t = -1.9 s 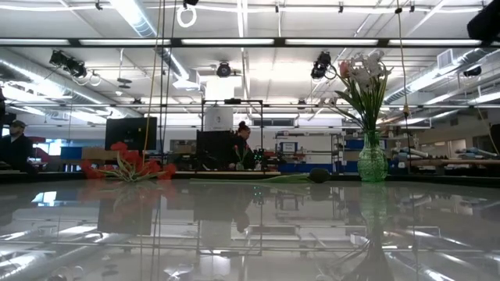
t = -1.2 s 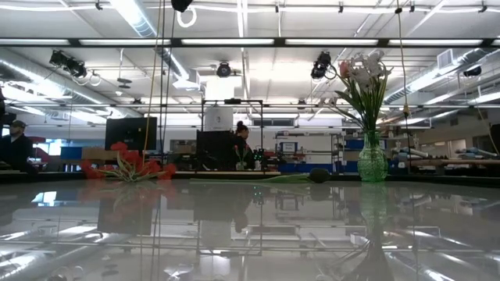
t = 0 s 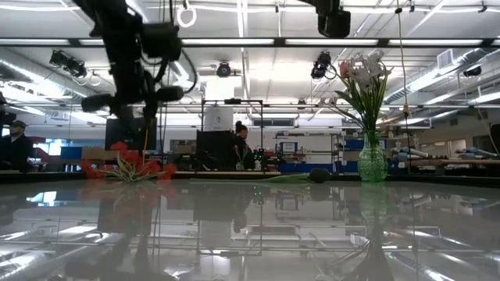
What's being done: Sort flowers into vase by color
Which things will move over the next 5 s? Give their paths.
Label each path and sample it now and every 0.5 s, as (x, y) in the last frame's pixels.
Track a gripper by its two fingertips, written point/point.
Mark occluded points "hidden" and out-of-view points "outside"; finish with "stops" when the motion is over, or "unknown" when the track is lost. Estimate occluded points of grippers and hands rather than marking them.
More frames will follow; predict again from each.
red flower bunch: (129, 165) (129, 165) (127, 166) (134, 164) (162, 142) (207, 61) (236, 15) (264, 20) (283, 25) (283, 28) (293, 26)
robot's left gripper: (139, 138)/(151, 137) (123, 161)/(149, 157) (118, 180)/(143, 178) (128, 181)/(134, 181) (152, 150)/(154, 150) (215, 52)/(215, 51) outside outside outside outside (248, 2)/outside
robot's right gripper: outside outside/(287, 19) outside/(287, 23) outside/(288, 9) outside outside/(284, 3) outside/(283, 2) outside/(282, 0) outside outside (293, 0)/(293, 2)

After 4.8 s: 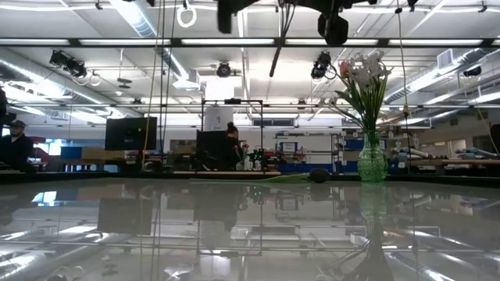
red flower bunch: (283, 28) (309, 23) (359, 24) (380, 22) hidden hidden hidden hidden hidden hidden hidden
robot's left gripper: outside (209, 12)/outside (165, 26)/(168, 14) (162, 21)/(164, 10) stops

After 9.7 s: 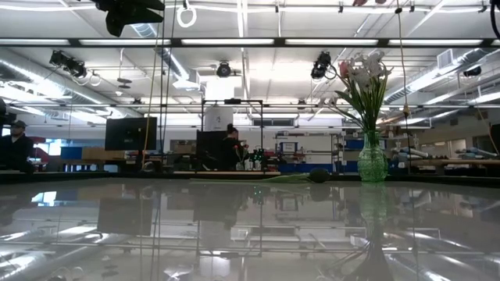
red flower bunch: (369, 2) (371, 8) (398, 7) (393, 10) hidden hidden hidden hidden hidden hidden hidden
robot's left gripper: (163, 21)/(164, 10) (163, 21)/(164, 10) (161, 25)/(163, 16) (161, 25)/(163, 16) (161, 26)/(163, 16) (161, 26)/(163, 16) (161, 26)/(163, 16) (161, 26)/(163, 16) (160, 28)/(162, 18) (159, 29)/(162, 20) (152, 43)/(155, 34)

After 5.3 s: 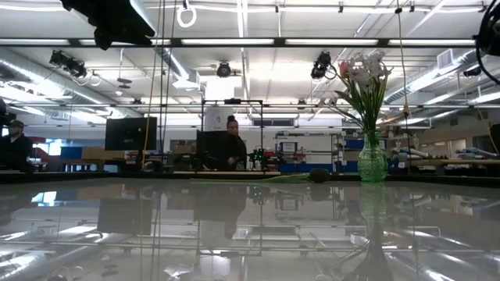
dark tulip with green stem: (275, 178) (275, 178) (275, 178) (275, 178) (275, 178) (275, 177) (270, 178) (279, 97) (276, 56) (270, 27) (271, 15)
robot's left gripper: (151, 45)/(153, 36) (152, 48)/(156, 38) (203, 80)/(208, 73) (238, 132)/(241, 130) (257, 162)/(256, 163) (255, 181)/(254, 182) (252, 180)/(252, 180) (260, 112)/(260, 112) outside outside outside
robot's right gripper: outside outside outside/(434, 29) (371, 6)/(382, 39) (338, 3)/(349, 37) (333, 2)/(344, 37) (333, 0)/(344, 35) outside outside outside outside

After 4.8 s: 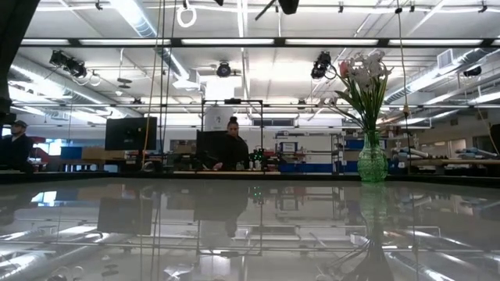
dark tulip with green stem: (266, 9) (283, 24) (347, 23) hidden hidden hidden hidden hidden hidden hidden hidden

